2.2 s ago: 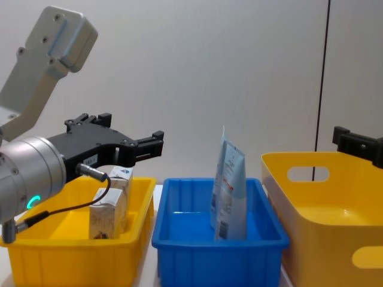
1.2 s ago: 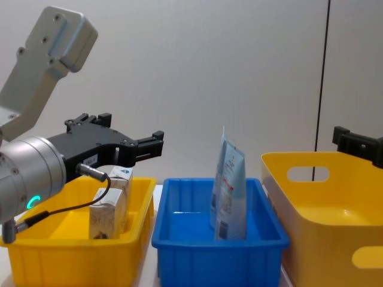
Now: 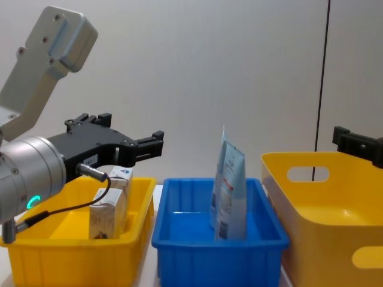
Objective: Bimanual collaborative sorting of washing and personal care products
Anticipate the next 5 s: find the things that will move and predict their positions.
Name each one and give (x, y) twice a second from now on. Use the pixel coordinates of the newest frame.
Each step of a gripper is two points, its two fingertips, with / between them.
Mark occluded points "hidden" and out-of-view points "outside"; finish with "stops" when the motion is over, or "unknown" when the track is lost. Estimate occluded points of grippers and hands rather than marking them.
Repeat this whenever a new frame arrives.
white patterned tissue pack: (107, 221) (107, 221) (107, 221) (107, 221) (107, 221) (107, 221) (107, 221) (106, 221) (105, 222) (106, 221) (107, 202)
left gripper: (107, 119)/(160, 138) (100, 136)/(153, 155) (83, 171)/(136, 188) (80, 190)/(130, 207) (80, 197)/(129, 215) (80, 197)/(128, 213) (80, 196)/(128, 211) (85, 197)/(126, 209) (98, 200)/(121, 208) (102, 199)/(121, 206) (101, 177)/(121, 185)

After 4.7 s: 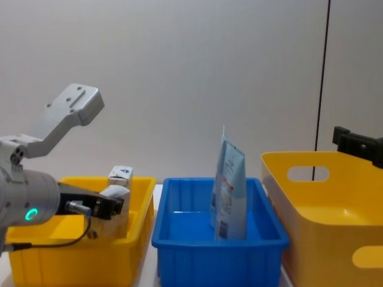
white patterned tissue pack: (107, 220) (107, 190) (113, 162) (147, 151) (184, 152) (210, 170) (218, 181) (221, 185) stops
left gripper: (102, 198)/(121, 205) (101, 163)/(121, 172) (107, 132)/(126, 145) (138, 120)/(157, 133) (174, 119)/(192, 134) (200, 134)/(218, 152) (211, 143)/(227, 163) (213, 146)/(229, 167) stops
right gripper: (337, 135)/(382, 129) (337, 135)/(382, 129) (337, 135)/(382, 129) (337, 135)/(382, 129) (337, 135)/(382, 129) (337, 135)/(382, 129) (337, 135)/(382, 129) (337, 135)/(382, 129) (322, 132)/(373, 125) (288, 130)/(338, 121) (272, 137)/(313, 117)

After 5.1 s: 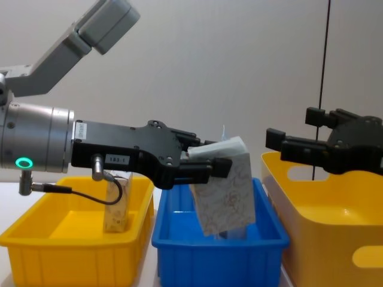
right gripper: (269, 139)/(309, 116) (278, 153)/(305, 119) (277, 171)/(296, 131) (264, 186)/(281, 145) (247, 194)/(264, 154) (233, 208)/(250, 169) (224, 206)/(241, 167) (217, 202)/(235, 166) (209, 198)/(228, 164) (209, 196)/(226, 168) (209, 193)/(223, 171)

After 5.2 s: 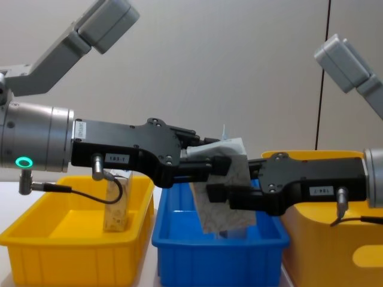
white patterned tissue pack: (221, 185) (225, 181) (229, 177) (243, 170) (269, 150) (302, 121) (333, 103) (361, 102) (378, 121) (382, 144) (380, 229)
left gripper: (216, 145)/(229, 166) (214, 143)/(232, 172) (213, 141)/(235, 178) stops
right gripper: (209, 193)/(222, 173) (213, 188)/(226, 169) (217, 184)/(230, 165) (232, 175)/(245, 158) (257, 153)/(272, 140) (287, 123)/(304, 114) (317, 103)/(335, 98) (344, 101)/(363, 98) (368, 119)/(379, 117) (380, 142)/(382, 141) (372, 152)/(382, 150)

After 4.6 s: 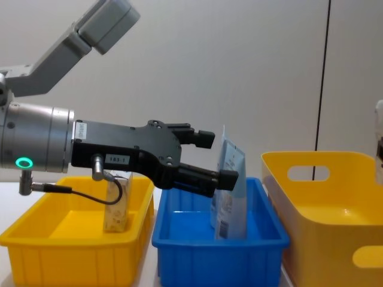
white patterned tissue pack: (382, 148) (379, 249) stops
left gripper: (212, 140)/(236, 181) (212, 140)/(236, 181) (212, 140)/(236, 181) (212, 140)/(236, 181) (212, 140)/(236, 181) (212, 140)/(236, 181) (212, 140)/(236, 181) (212, 140)/(236, 181) (212, 140)/(236, 181) (212, 140)/(236, 181) (196, 136)/(220, 173)
right gripper: (381, 146)/(382, 145) (370, 153)/(382, 152) (367, 155)/(382, 154) (364, 155)/(382, 153) (360, 154)/(382, 153) (344, 146)/(382, 145) (317, 137)/(367, 137) (286, 140)/(336, 139) (254, 146)/(303, 142) (239, 156)/(287, 150) (230, 162)/(279, 154)

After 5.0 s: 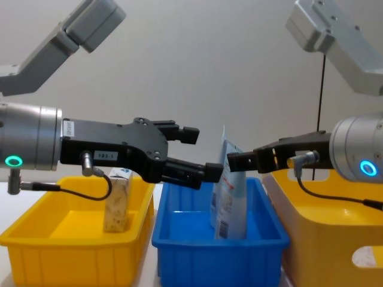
light blue and white tube: (232, 202) (232, 202) (232, 202) (232, 202) (232, 202) (232, 202) (233, 201) (236, 195) (244, 173) (258, 124) (276, 87)
left gripper: (196, 136)/(220, 173) (185, 136)/(210, 170) (175, 136)/(201, 168) stops
right gripper: (230, 162)/(279, 154) (229, 166)/(278, 159) (226, 172)/(275, 165) (217, 180)/(266, 173) (210, 183)/(258, 177) (213, 183)/(251, 178) (223, 181)/(239, 178) (226, 174)/(243, 172) (237, 150)/(252, 148) (255, 97)/(270, 96) (275, 58)/(290, 57)

